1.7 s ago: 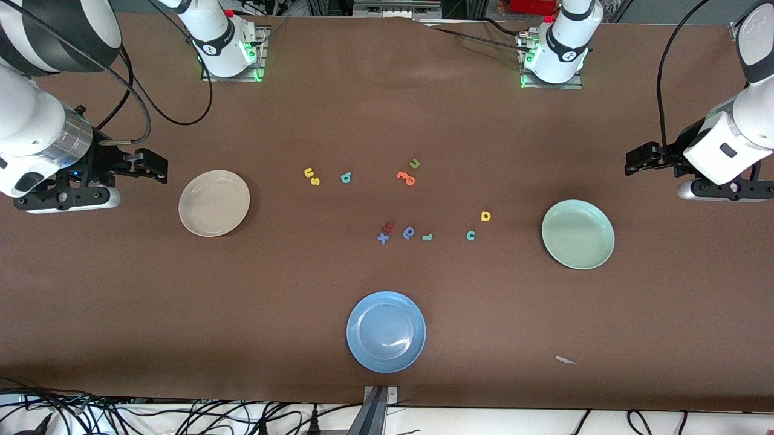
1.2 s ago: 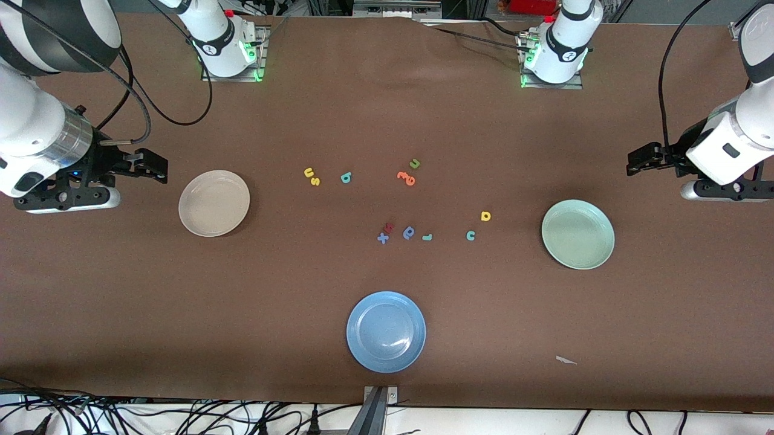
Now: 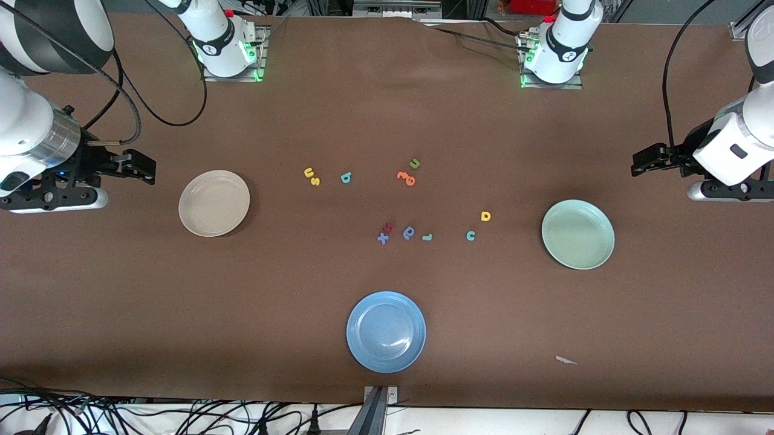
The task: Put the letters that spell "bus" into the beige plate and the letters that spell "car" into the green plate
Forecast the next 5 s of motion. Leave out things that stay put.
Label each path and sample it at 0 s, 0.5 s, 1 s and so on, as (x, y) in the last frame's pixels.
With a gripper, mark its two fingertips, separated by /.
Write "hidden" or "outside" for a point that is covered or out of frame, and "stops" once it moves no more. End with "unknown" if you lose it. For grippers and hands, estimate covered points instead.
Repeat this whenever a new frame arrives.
robot's left gripper: (634, 171)/(679, 172) (637, 171)/(682, 172) (636, 171)/(682, 172) (636, 171)/(682, 172) (636, 172)/(682, 172) (636, 172)/(682, 172) (636, 172)/(682, 172) (633, 172)/(678, 173) (590, 182)/(633, 184) (518, 211)/(557, 210) (473, 229)/(507, 229)
robot's right gripper: (103, 183)/(152, 180) (101, 182)/(150, 179) (99, 182)/(148, 179) (102, 180)/(151, 177) (100, 180)/(148, 177) (99, 180)/(147, 177) (98, 180)/(146, 177) (100, 180)/(148, 178) (100, 180)/(148, 178) (109, 182)/(155, 179) (168, 196)/(209, 193)

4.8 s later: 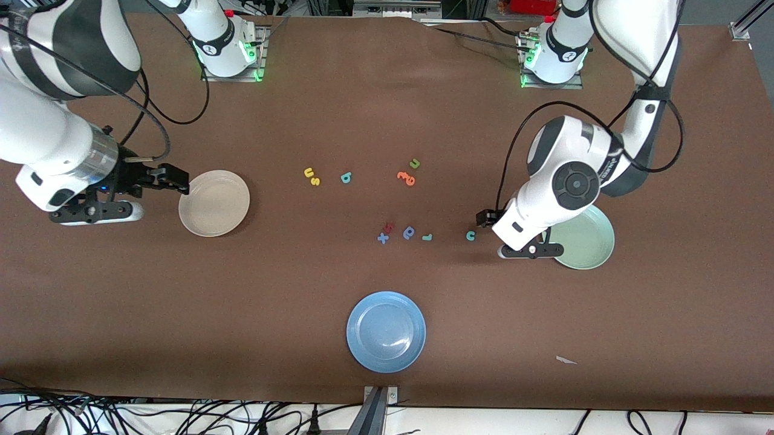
robot's left gripper: (484, 224)/(520, 223) (463, 233)/(496, 234) (455, 231)/(485, 237) (453, 229)/(477, 234) (460, 233)/(471, 235) (462, 234)/(470, 235) (490, 238)/(498, 240) (553, 232)/(562, 234) (568, 227)/(591, 234) (507, 230)/(539, 232) (475, 223)/(505, 222)
robot's right gripper: (145, 193)/(188, 190) (205, 194)/(244, 191) (247, 189)/(280, 185) (277, 178)/(306, 175) (290, 176)/(318, 171) (296, 175)/(323, 170) (298, 173)/(323, 167) (299, 173)/(321, 168) (298, 174)/(319, 169) (298, 175)/(316, 171) (302, 175)/(310, 173)

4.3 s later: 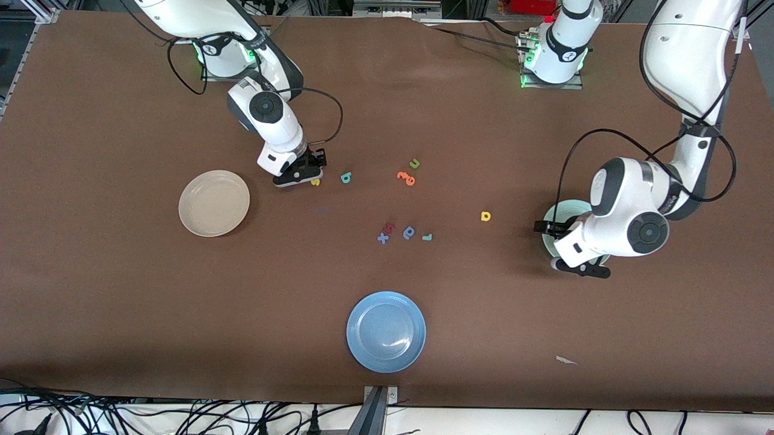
yellow letter a: (485, 216) hidden hidden hidden hidden hidden hidden hidden (588, 242) stops
robot's left gripper: (538, 229)/(570, 235) (485, 228)/(516, 229) (471, 217)/(499, 216) (474, 215)/(494, 214) (478, 215)/(490, 214) (480, 216)/(489, 216) (528, 222)/(538, 223) (582, 224)/(596, 230) (521, 225)/(553, 224) (463, 234)/(488, 216) (438, 247)/(450, 220)
robot's right gripper: (298, 175)/(318, 170) (301, 175)/(312, 173) (298, 175)/(306, 173) (253, 184)/(262, 181) (212, 193)/(222, 190) (204, 196)/(228, 188) (220, 194)/(245, 187) (268, 185)/(293, 181) (299, 180)/(323, 177) stops

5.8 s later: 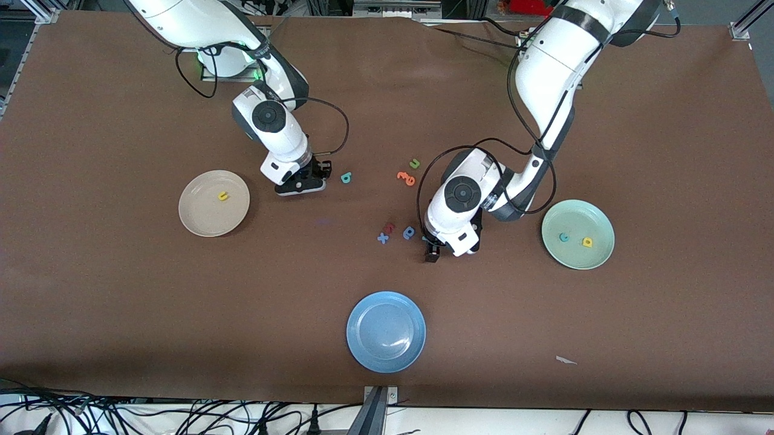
robot's left gripper: (426, 254)/(430, 224) (426, 251)/(428, 227) (427, 249)/(428, 230) (426, 247)/(426, 231) (424, 244)/(424, 234) (426, 243)/(426, 238) (434, 243)/(435, 237) (480, 239)/(485, 236) (535, 234)/(541, 234) (573, 233)/(580, 234) (571, 234)/(601, 243)
robot's right gripper: (309, 183)/(322, 181) (310, 184)/(319, 182) (269, 190)/(278, 188) (230, 198)/(239, 195) (222, 199)/(236, 194) (221, 198)/(240, 192) (251, 189)/(273, 185) (296, 175)/(319, 174) (333, 166)/(355, 166) (335, 170)/(357, 170) (337, 172)/(358, 172)

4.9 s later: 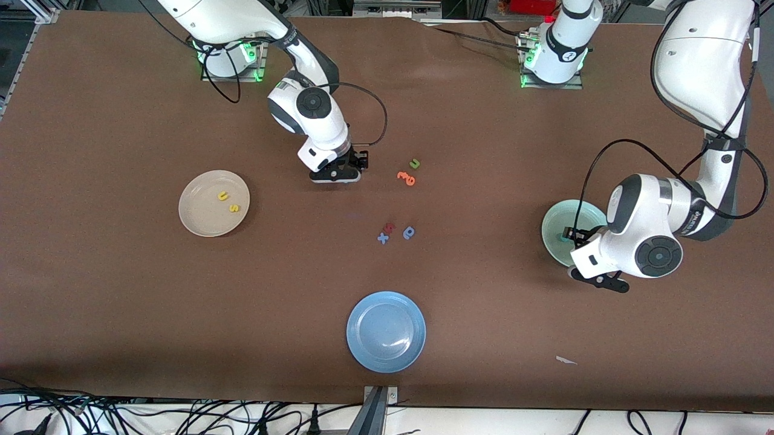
robot's left gripper: (571, 234)/(596, 240) (583, 237)/(621, 243) (596, 227)/(634, 229) (625, 188)/(667, 188) (634, 169)/(680, 170) (637, 167)/(683, 168) (638, 167)/(685, 167) (640, 167)/(688, 168) stops
robot's right gripper: (338, 171)/(359, 170) (334, 175)/(354, 175) (337, 176)/(354, 175) (341, 177)/(351, 176) (331, 183)/(340, 182) (269, 198)/(279, 197) (219, 209)/(229, 206) (213, 207)/(236, 200) (196, 208)/(230, 201) (176, 199)/(214, 195) (129, 184)/(170, 179)

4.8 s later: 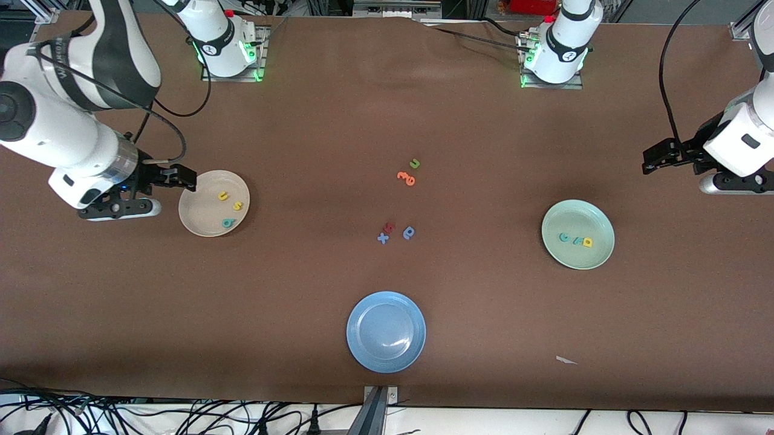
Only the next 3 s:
robot's right gripper: (155, 191)/(195, 188) (112, 171)/(156, 165) (99, 160)/(145, 154) (88, 154)/(135, 147) (89, 162)/(135, 155) stops

